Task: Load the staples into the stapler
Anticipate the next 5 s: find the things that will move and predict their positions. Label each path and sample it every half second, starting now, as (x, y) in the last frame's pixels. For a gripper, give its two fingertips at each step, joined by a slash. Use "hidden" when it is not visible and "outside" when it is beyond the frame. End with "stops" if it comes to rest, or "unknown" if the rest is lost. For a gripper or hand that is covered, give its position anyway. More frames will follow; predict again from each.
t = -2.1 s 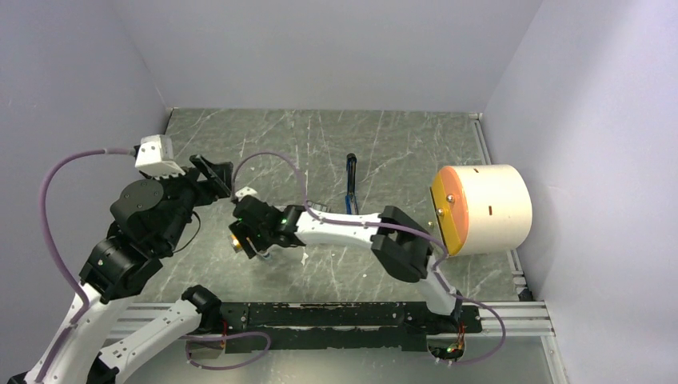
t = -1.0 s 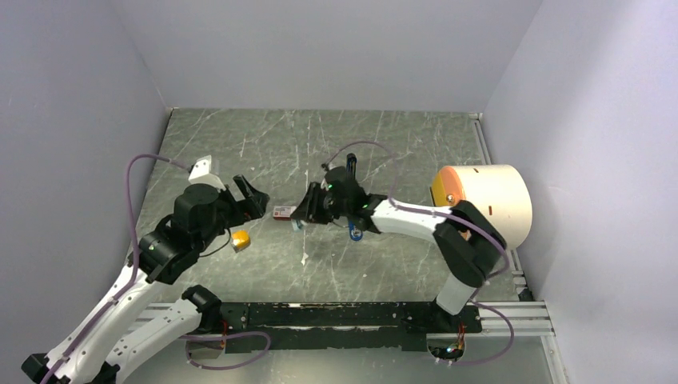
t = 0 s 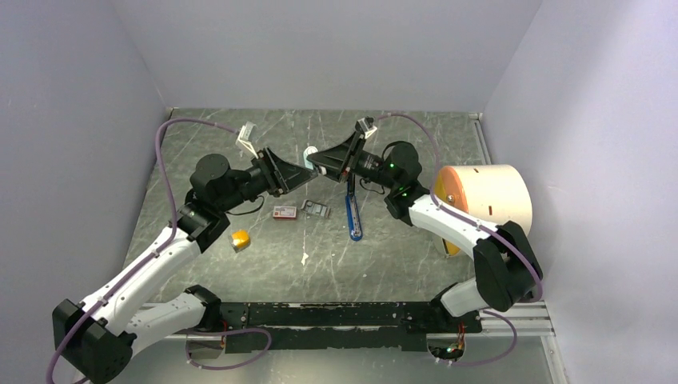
small light-blue and white stapler: (312, 160) (315, 164) (312, 173) hidden hidden hidden (306, 240) (306, 240) (307, 240) (313, 237) (316, 235)
robot's left gripper: (311, 174)/(316, 172) (316, 174)/(319, 173) (309, 182)/(314, 181) (289, 220)/(296, 221) (299, 240)/(305, 242) (299, 242)/(314, 246) (290, 214)/(304, 216) (259, 217)/(269, 213) (270, 230)/(279, 227) (291, 243)/(300, 240) (306, 244)/(310, 242)
robot's right gripper: (307, 158)/(307, 162) (309, 161)/(309, 165) (317, 168)/(326, 175) (315, 216)/(324, 217) (331, 223)/(340, 225) (336, 220)/(345, 223) (319, 217)/(339, 220) (298, 239)/(315, 239) (303, 244)/(309, 243) (311, 240)/(317, 241) (314, 237)/(319, 238)

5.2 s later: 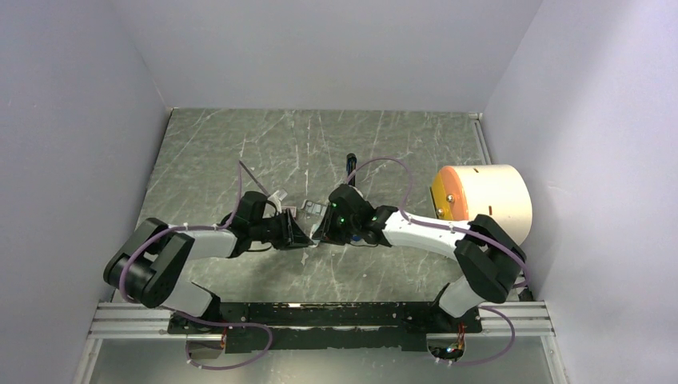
small light-blue and white stapler: (317, 234) (322, 237) (330, 243) (333, 248) (333, 248) (330, 247) (331, 235) (332, 223) stops
robot's left gripper: (308, 245)/(312, 243) (313, 243)/(314, 243) (321, 259)/(321, 259) (324, 261)/(324, 261) (325, 260)/(325, 260) (325, 259)/(325, 259) (305, 242)/(313, 241) (283, 218)/(295, 217) (283, 222)/(295, 221) (276, 197)/(297, 196) (247, 177)/(275, 174)
robot's right gripper: (314, 237)/(319, 239) (320, 233)/(325, 235) (338, 225)/(343, 227) (337, 224)/(349, 227) (326, 234)/(345, 239) (329, 244)/(339, 246) (330, 227)/(338, 229) (330, 224)/(338, 224) (326, 224)/(339, 224) (325, 207)/(337, 207) (311, 197)/(321, 197)

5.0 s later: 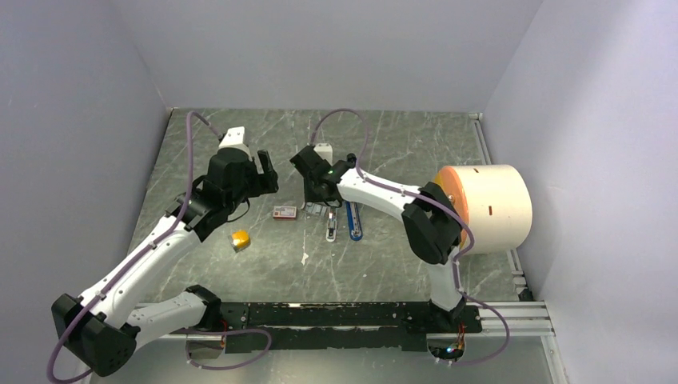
robot's right gripper: (311, 197)/(320, 196) (313, 201)/(323, 201) (315, 204)/(324, 203) (316, 206)/(322, 206) (312, 207)/(316, 207) (309, 208)/(321, 207) (314, 209)/(322, 208) (312, 208)/(319, 207) (313, 207)/(316, 207) (315, 204)/(319, 203) (313, 245)/(317, 245)

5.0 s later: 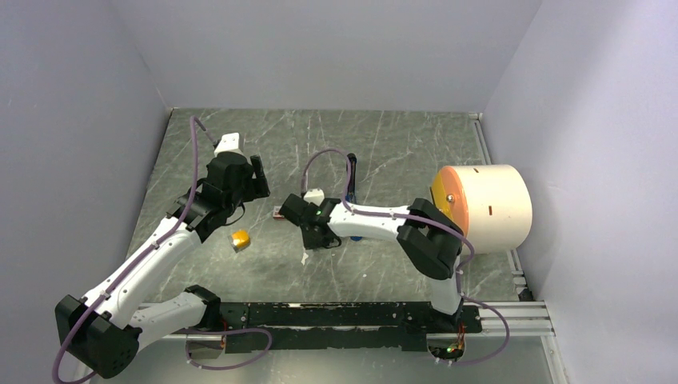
robot's right gripper: (313, 245)/(317, 244) (309, 250)/(319, 248) (312, 251)/(319, 249) (311, 253)/(317, 251) (310, 254)/(316, 252) (312, 251)/(315, 250) (326, 221)/(329, 221) (357, 201)/(361, 202) (354, 204)/(358, 204) stops

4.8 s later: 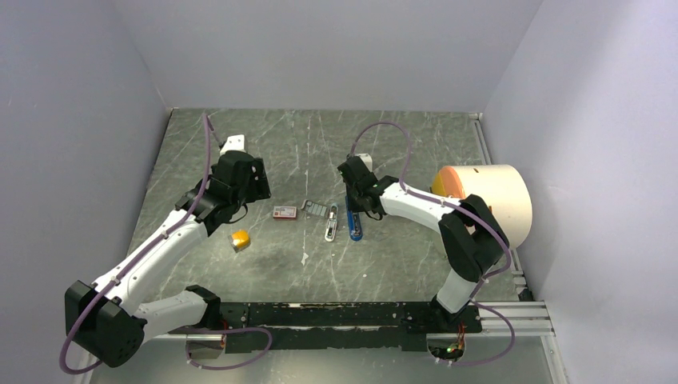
robot's right gripper: (353, 205)/(357, 205) (352, 204)/(356, 203) (352, 203)/(356, 203) (353, 205)/(356, 205) (352, 207)/(356, 207) (349, 209)/(359, 208) (329, 184)/(337, 183) (309, 202)/(314, 202) stops

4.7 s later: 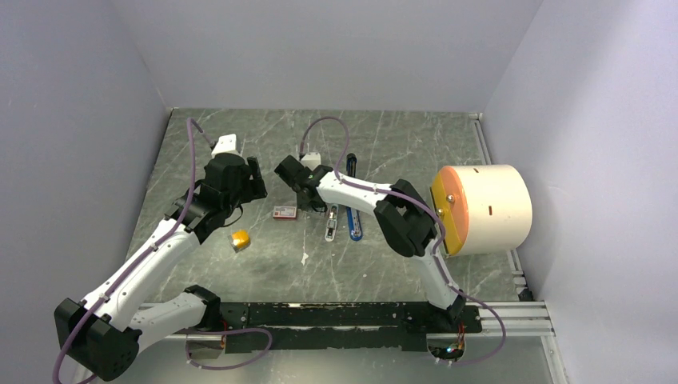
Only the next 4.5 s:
robot's right gripper: (307, 204)/(315, 204) (307, 202)/(315, 202) (309, 201)/(313, 201) (310, 201)/(314, 201) (311, 219)/(315, 218) (308, 244)/(312, 242) stops

